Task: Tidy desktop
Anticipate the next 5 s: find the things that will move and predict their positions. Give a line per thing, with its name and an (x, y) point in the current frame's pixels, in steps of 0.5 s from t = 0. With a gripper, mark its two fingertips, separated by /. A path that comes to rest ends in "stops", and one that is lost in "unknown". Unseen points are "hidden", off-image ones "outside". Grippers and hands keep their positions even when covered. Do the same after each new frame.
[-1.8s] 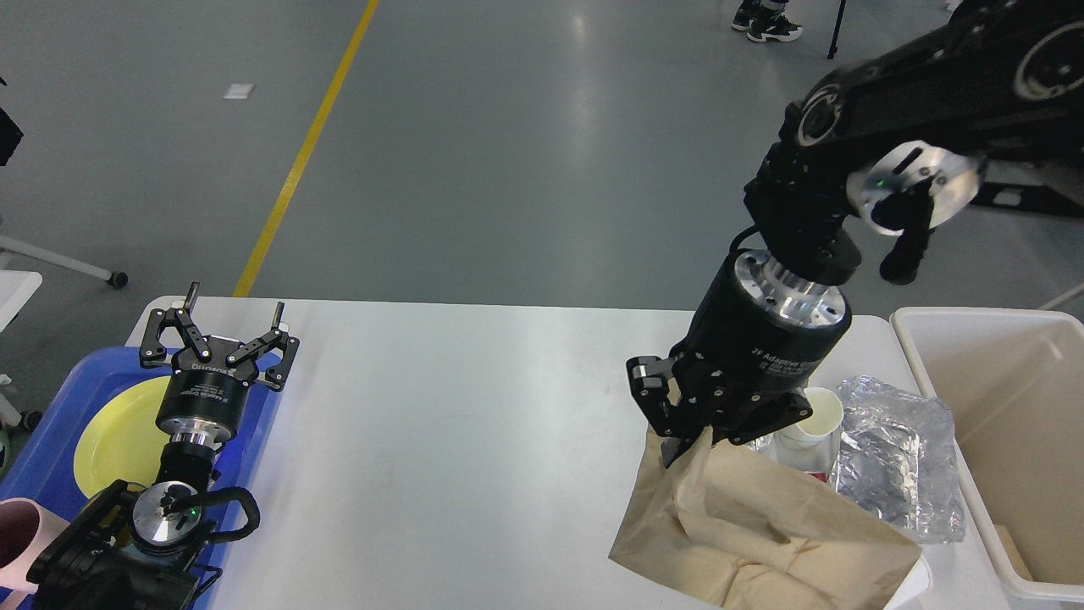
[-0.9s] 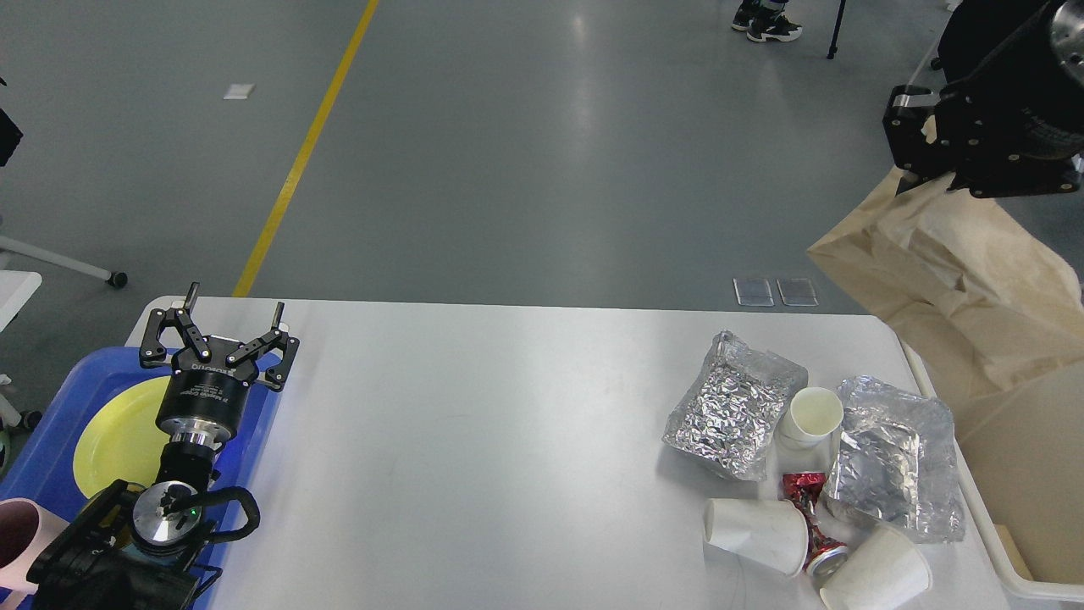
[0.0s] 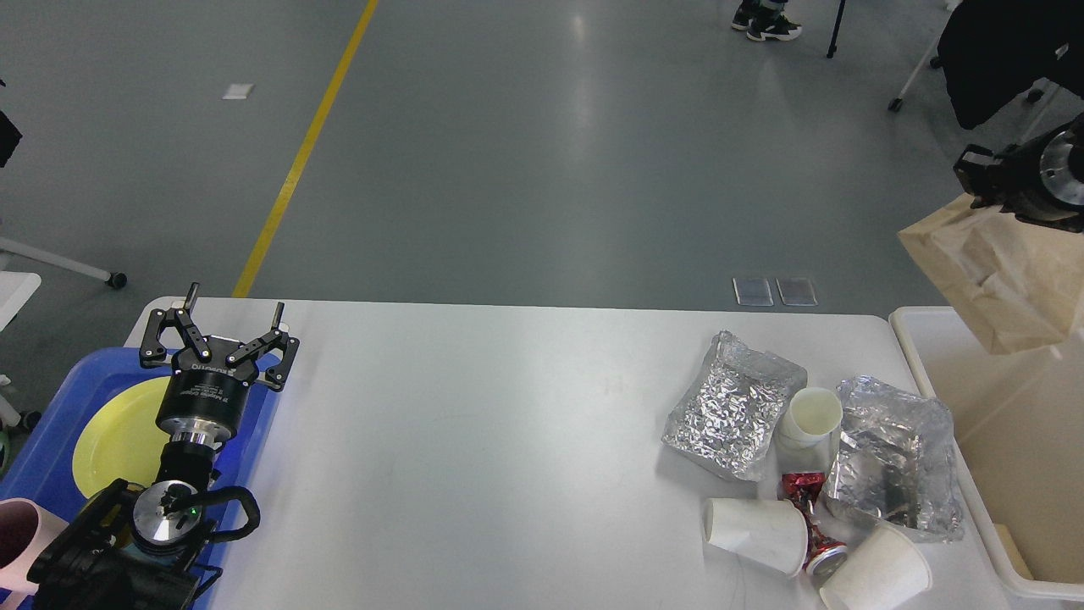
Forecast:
brown paper bag: (1003, 276) (1022, 349) (1035, 433) (1031, 496) (1028, 517) (1024, 507) (1023, 502) (1026, 510) stops
robot's right gripper: (973, 206)/(973, 206) (1001, 289)/(1001, 289) (1040, 376)/(1040, 376) (1052, 451)/(1052, 451) (1039, 480)/(1039, 480) (1027, 458)/outside (1024, 452)/outside (990, 341)/(1053, 387) (868, 274)/(948, 295) (785, 338)/(878, 344) (762, 343)/(865, 349)

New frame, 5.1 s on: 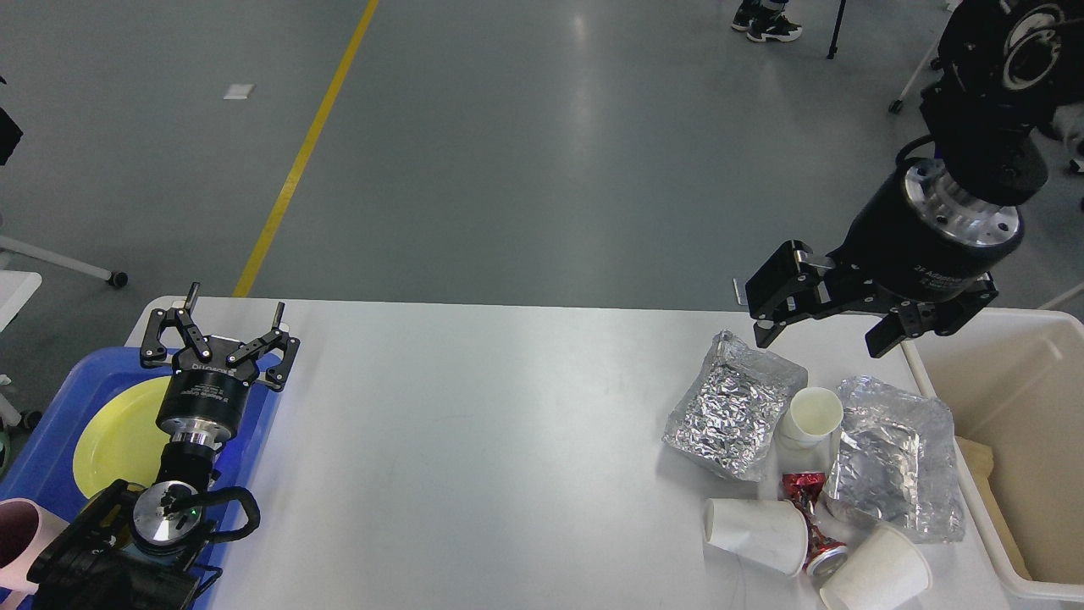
crumpled foil sheet: (733, 405) (733, 405) (733, 405) (733, 405) (730, 405) (726, 404) (722, 403) (716, 400) (708, 383) (760, 349) (867, 307)
robot's right gripper: (762, 340)/(864, 347) (736, 370)/(817, 391) (638, 369)/(701, 393) (634, 370)/(690, 395) (669, 387)/(722, 416) (660, 369)/(712, 400) (653, 377)/(695, 400) (663, 402)/(663, 402) (656, 400)/(656, 400) (661, 339)/(661, 339) (745, 265)/(745, 265)

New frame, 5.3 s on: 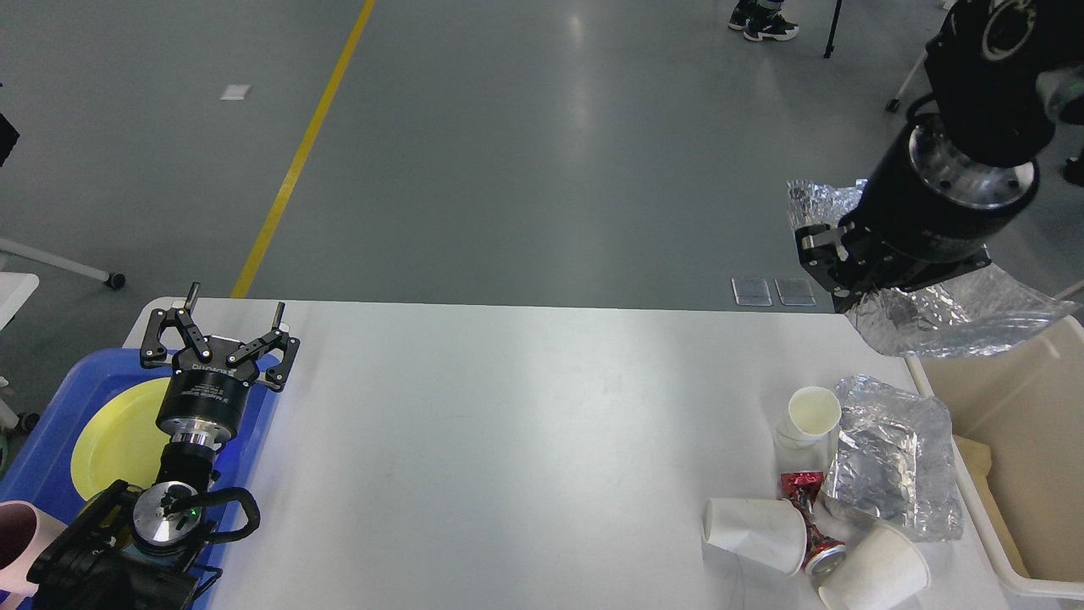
crumpled foil sheet: (928, 283) (993, 299) hidden hidden hidden (1071, 461) (1035, 491) (1014, 510) stops
robot's right gripper: (837, 295)/(837, 295) (871, 311)/(871, 311) (1068, 287)/(1068, 287) outside (1067, 431)/(1067, 431) (1036, 471)/(1036, 471) (1018, 430)/outside (998, 389)/(1066, 432) (893, 291)/(963, 323) (794, 219)/(885, 235) (770, 309)/(876, 321)

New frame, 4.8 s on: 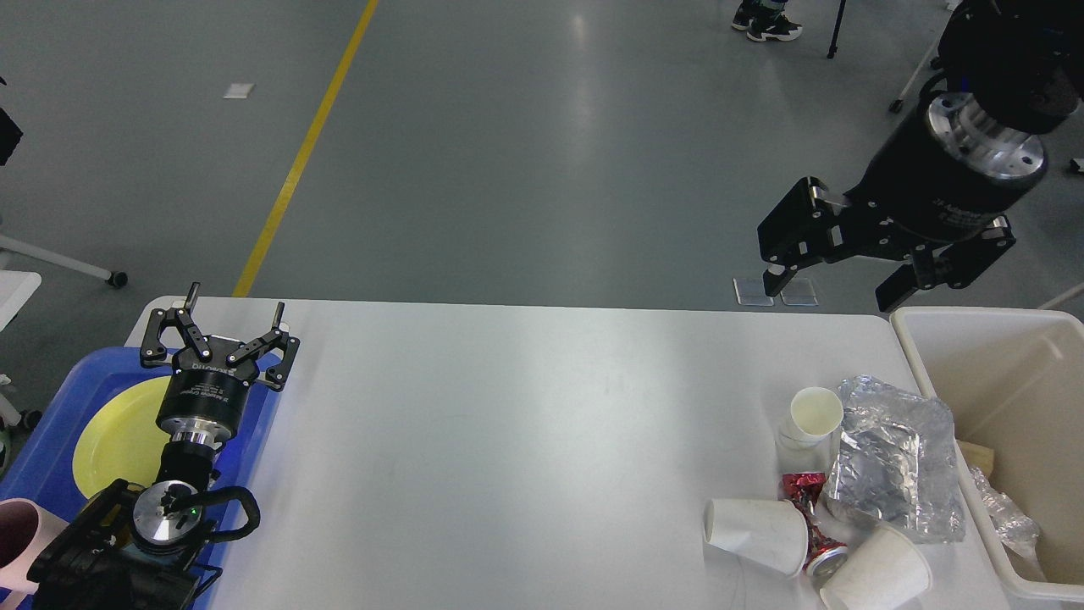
aluminum foil tray: (894, 459) (894, 459) (894, 459) (894, 459) (891, 456) (902, 460) (904, 462) (897, 461) (901, 457) (935, 386) (927, 285)
white paper cup: (876, 573) (876, 573) (876, 573) (876, 573) (876, 573) (876, 573) (876, 573) (877, 574) (901, 608) (866, 591) (884, 605)
robot's right gripper: (773, 280)/(876, 292) (784, 309)/(878, 323) (823, 371)/(904, 388) (872, 394)/(940, 420) (891, 432)/(956, 457) (903, 454)/(969, 476) (902, 466)/(953, 483) (924, 476)/(924, 476) (934, 475)/(934, 475) (977, 410)/(977, 410) (973, 306)/(973, 306)

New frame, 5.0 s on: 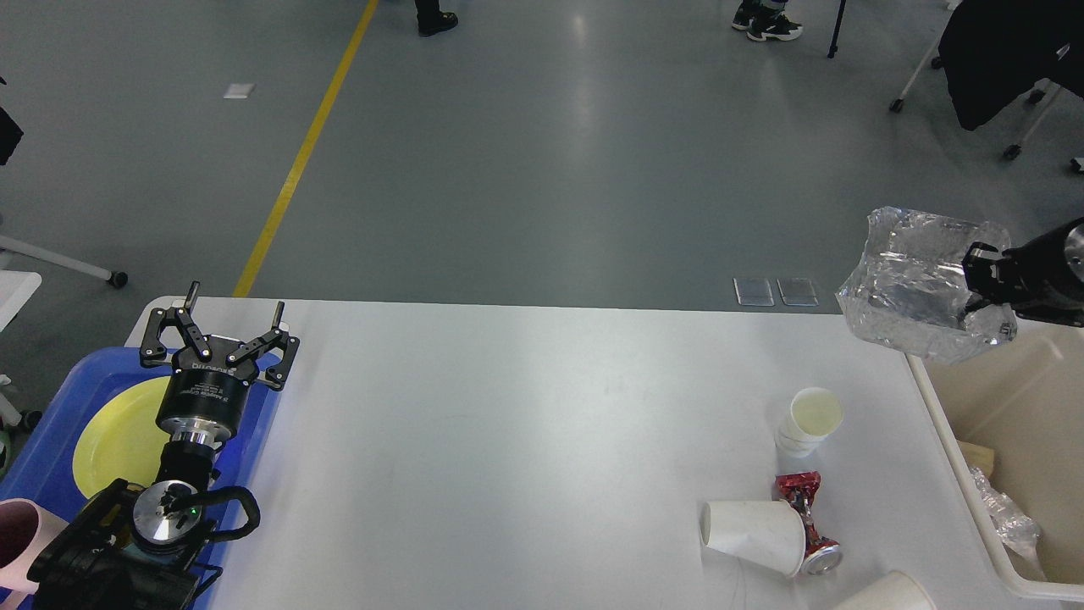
aluminum foil tray: (926, 285) (862, 231) (815, 218) (894, 233) (1002, 272) (1014, 362) (1029, 431) (1046, 450) (1049, 482) (1040, 519) (1014, 504)
white paper cup: (884, 605) (866, 594) (888, 606) (865, 594) (882, 603) stops
robot's right gripper: (973, 305)/(973, 305) (915, 232)/(915, 232) (858, 222)/(858, 222) (945, 251)/(945, 251) (1066, 303)/(1066, 303) outside outside outside outside outside outside

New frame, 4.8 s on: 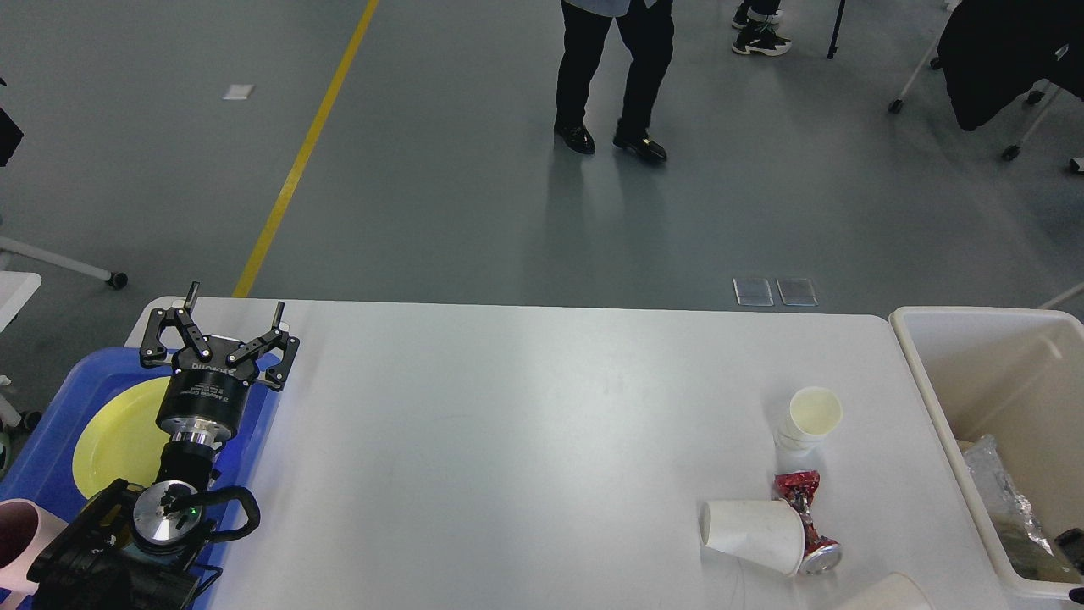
robot's right gripper: outside (1050, 363)/outside (915, 316)/(1005, 337) (798, 332)/(897, 328) (791, 377)/(895, 377) (835, 422)/(924, 459) (864, 569)/outside (840, 578)/outside (859, 582)/outside (871, 576)/outside (865, 588)/outside

